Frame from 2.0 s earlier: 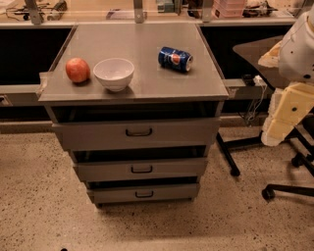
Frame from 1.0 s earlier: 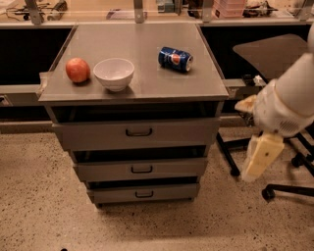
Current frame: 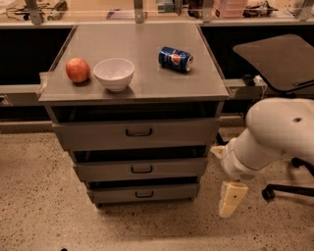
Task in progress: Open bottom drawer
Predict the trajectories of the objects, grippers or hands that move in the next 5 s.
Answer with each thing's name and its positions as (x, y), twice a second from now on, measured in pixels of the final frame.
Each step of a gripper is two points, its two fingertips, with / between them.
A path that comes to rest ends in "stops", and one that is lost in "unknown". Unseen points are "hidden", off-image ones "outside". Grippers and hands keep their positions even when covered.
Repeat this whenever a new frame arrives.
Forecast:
robot gripper with yellow fingers: (211, 150)/(224, 216) (197, 185)/(210, 242) (193, 199)/(207, 249) (191, 200)/(205, 249) (187, 197)/(199, 243) (183, 194)/(194, 238) (178, 197)/(188, 237) (179, 194)/(188, 235) (180, 186)/(187, 224) (180, 181)/(185, 215) (181, 182)/(184, 211)

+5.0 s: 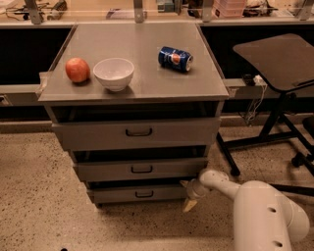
gray drawer with black handle: (144, 192) (144, 194) (144, 196) (144, 197) (144, 200) (144, 201) (144, 201) (144, 202) (144, 205) stops
robot gripper with yellow fingers: (181, 182)/(184, 211) (181, 184)/(183, 209) (180, 187)/(182, 203) (180, 191)/(181, 201) (181, 198)/(183, 210) (179, 192)/(185, 219) (181, 186)/(188, 223) (181, 198)/(185, 224) (181, 206)/(182, 223) (177, 209)/(182, 238) (174, 208)/(182, 244)

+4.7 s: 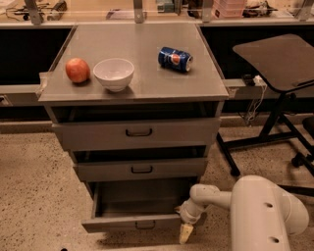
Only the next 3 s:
gray drawer with black handle: (144, 207) (144, 207) (144, 209) (145, 211) (145, 213) stops
robot gripper with yellow fingers: (175, 209)/(182, 243) (174, 208)/(182, 244) (173, 211)/(180, 244) (172, 217)/(178, 243) (170, 223)/(175, 242) (168, 221)/(175, 246) (161, 215)/(175, 249)

